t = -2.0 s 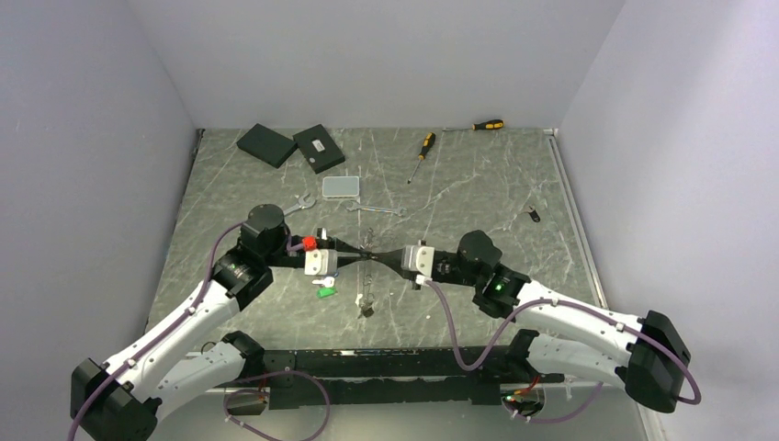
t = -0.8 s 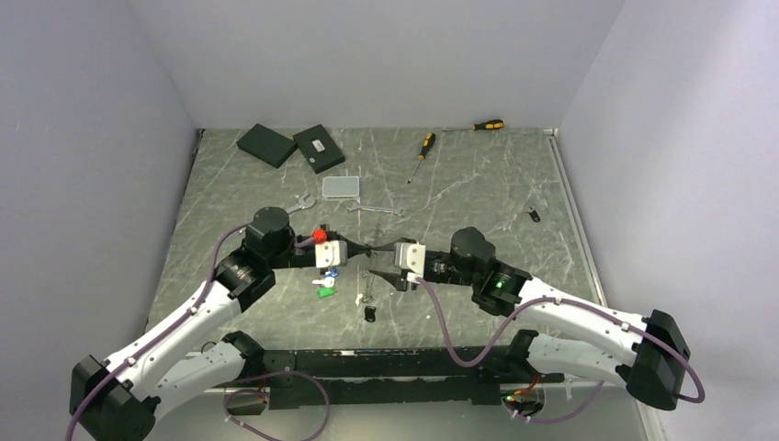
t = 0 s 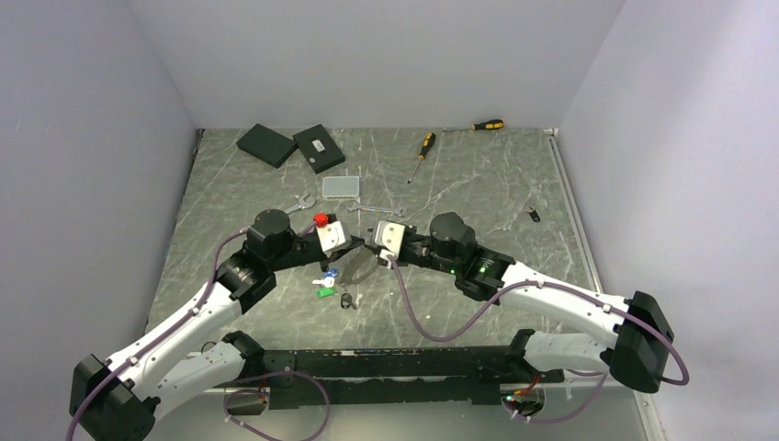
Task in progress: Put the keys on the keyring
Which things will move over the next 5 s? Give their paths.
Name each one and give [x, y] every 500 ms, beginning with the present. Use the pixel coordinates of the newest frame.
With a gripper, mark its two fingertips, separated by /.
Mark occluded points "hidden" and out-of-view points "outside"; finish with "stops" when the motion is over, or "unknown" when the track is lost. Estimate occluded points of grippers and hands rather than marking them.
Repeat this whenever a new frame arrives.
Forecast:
key with blue tag: [331, 273] [333, 278] [327, 283] [325, 284] [324, 283] [324, 283] [324, 282] [325, 280] [329, 281] [346, 280] [356, 284]
robot's left gripper: [364, 241]/[364, 241] [363, 239]/[363, 239] [315, 214]/[344, 236] [264, 211]/[299, 217] [238, 205]/[277, 205] [241, 206]/[279, 206] [242, 204]/[280, 205] [242, 204]/[280, 205] [245, 203]/[283, 205] [263, 200]/[297, 206] [299, 202]/[324, 221]
robot's right gripper: [364, 244]/[368, 230] [368, 246]/[371, 230] [358, 265]/[367, 240] [344, 292]/[344, 271] [331, 237]/[341, 221] [333, 223]/[345, 213] [346, 231]/[355, 226] [350, 231]/[350, 231] [357, 234]/[358, 233] [357, 229]/[357, 229] [359, 223]/[360, 223]

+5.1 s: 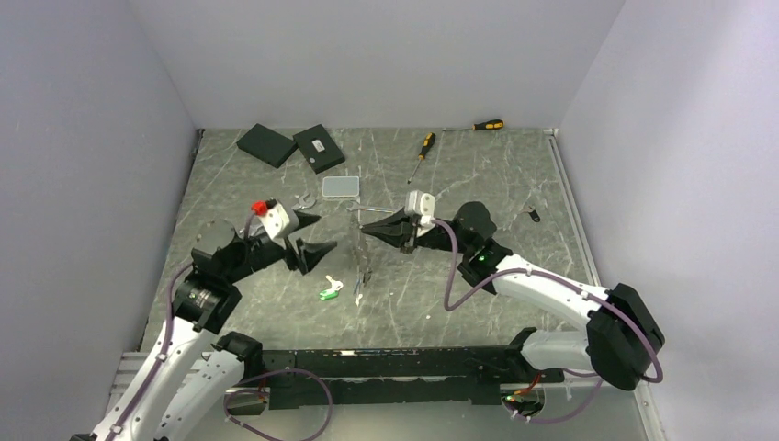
large metal keyring: [360, 251] [369, 256] [363, 275] [356, 269] [359, 269] [354, 272] [354, 270] [353, 273] [354, 274] [354, 273] [357, 260]
key with blue tag: [358, 286] [371, 275] [349, 318] [354, 301] [365, 308] [352, 300] [357, 293] [355, 299] [353, 302] [354, 301] [364, 292]
robot's left gripper: [320, 217]/[336, 241] [341, 230]/[346, 248] [349, 236]/[351, 251] [353, 241]/[354, 250] [354, 248]/[354, 248] [351, 250]/[351, 250] [350, 254]/[350, 254] [350, 258]/[350, 258] [349, 257]/[349, 257] [336, 231]/[346, 259] [341, 236]/[345, 251]
robot's right gripper: [362, 228]/[362, 227] [365, 242]/[365, 241] [361, 246]/[361, 246] [358, 246]/[358, 246] [355, 248]/[355, 247] [356, 252]/[356, 234] [357, 252]/[358, 240] [355, 257]/[355, 248] [354, 253]/[354, 251] [357, 255]/[357, 255] [353, 234]/[353, 234]

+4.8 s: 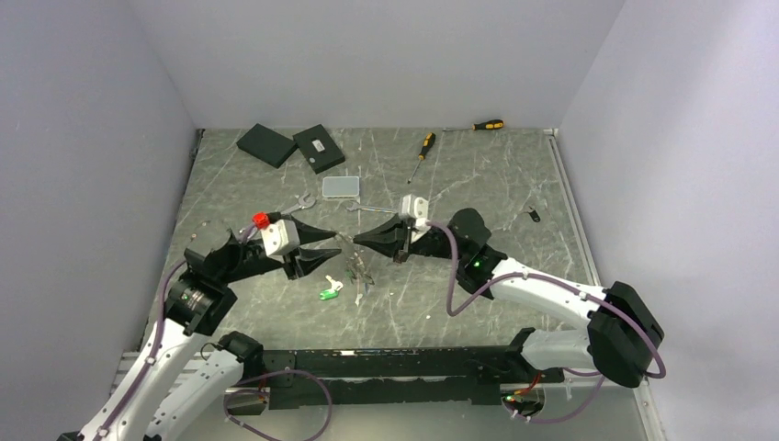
large metal keyring: [357, 259] [357, 262] [350, 262] [344, 263] [344, 262] [341, 260] [343, 262] [346, 264] [347, 265] [345, 266] [348, 257]
robot's left gripper: [336, 234]/[341, 249] [343, 235]/[346, 246] [347, 234]/[348, 244] [349, 241]/[349, 241] [349, 239]/[349, 239] [350, 238]/[350, 238] [351, 247]/[351, 247] stops

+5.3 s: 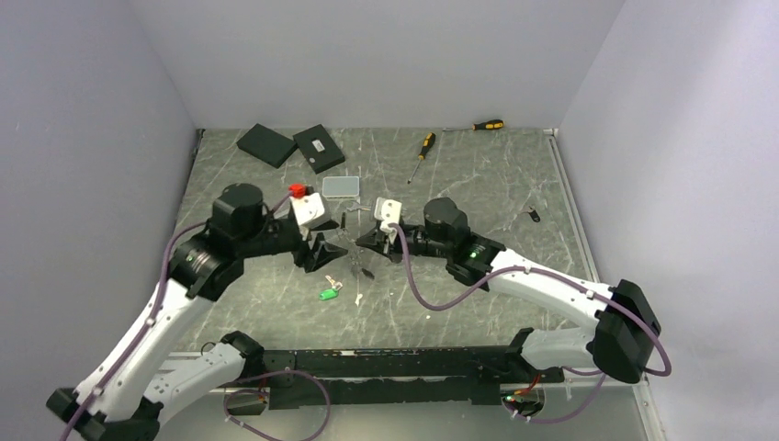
large metal keyring: [352, 249] [358, 255] [356, 251] [364, 260] [359, 261] stops
key with blue tag: [360, 270] [363, 307] [347, 288] [357, 287] [360, 291] [369, 296] [352, 301] [350, 300] [357, 297] [360, 297] [358, 308]
robot's left gripper: [339, 227]/[347, 250] [344, 239]/[348, 250] [351, 242]/[353, 251] [355, 240]/[357, 250] [351, 238]/[354, 248] [341, 237]/[346, 254] [344, 239]/[346, 247] [348, 240]/[350, 248] stops

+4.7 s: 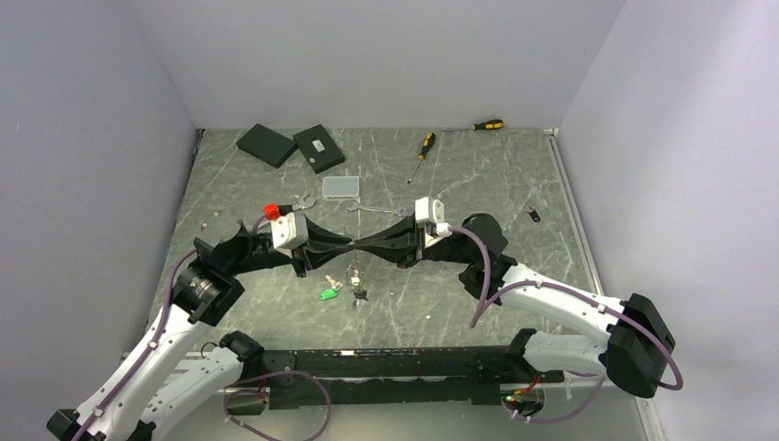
large metal keyring: [355, 263] [357, 264] [358, 266] [357, 265] [355, 263] [346, 254] [336, 246] [334, 249] [342, 253] stops
key with blue tag: [355, 301] [361, 313] [356, 308] [354, 306] [354, 306] [349, 285] [342, 262] [343, 266] [355, 277] [350, 284] [349, 287]
robot's left gripper: [352, 241]/[353, 246] [353, 241]/[354, 245] [353, 238]/[355, 248] [354, 244]/[354, 244] [353, 249]/[353, 249] [340, 233]/[340, 233] [331, 231]/[331, 231] stops
robot's right gripper: [354, 243]/[354, 243] [355, 242]/[355, 242] [356, 241]/[356, 241] [356, 241]/[356, 241] [357, 250]/[361, 227] [404, 200]/[433, 192] [489, 192]/[506, 198] [530, 198]/[541, 204] [533, 200]/[541, 205] [534, 201]/[534, 201] [505, 180]/[505, 180]

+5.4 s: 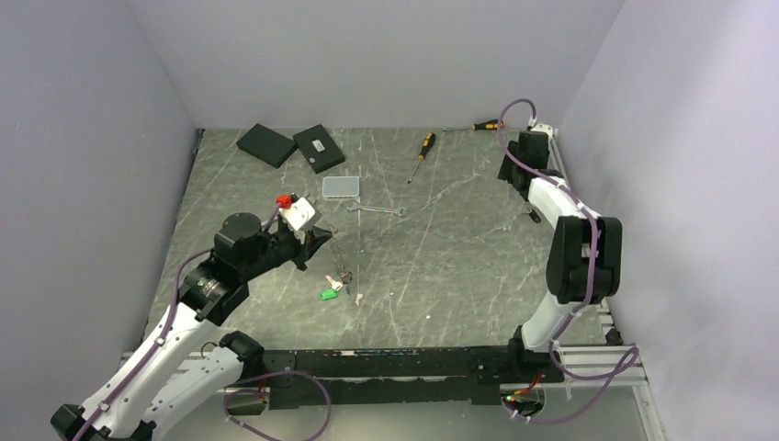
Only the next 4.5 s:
key with black tag: [533, 216] [533, 216] [533, 215] [500, 201] [433, 188] [394, 216] [359, 241] [354, 244] stops
robot's right gripper: [508, 173]/[525, 177] [528, 201]/[537, 204] [529, 207]/[533, 208] [523, 204]/[523, 204] [424, 182]/[424, 182] [377, 204]/[377, 204] [357, 230]/[357, 230] [349, 235]/[349, 235] [344, 231]/[344, 230] [345, 229]/[345, 229]

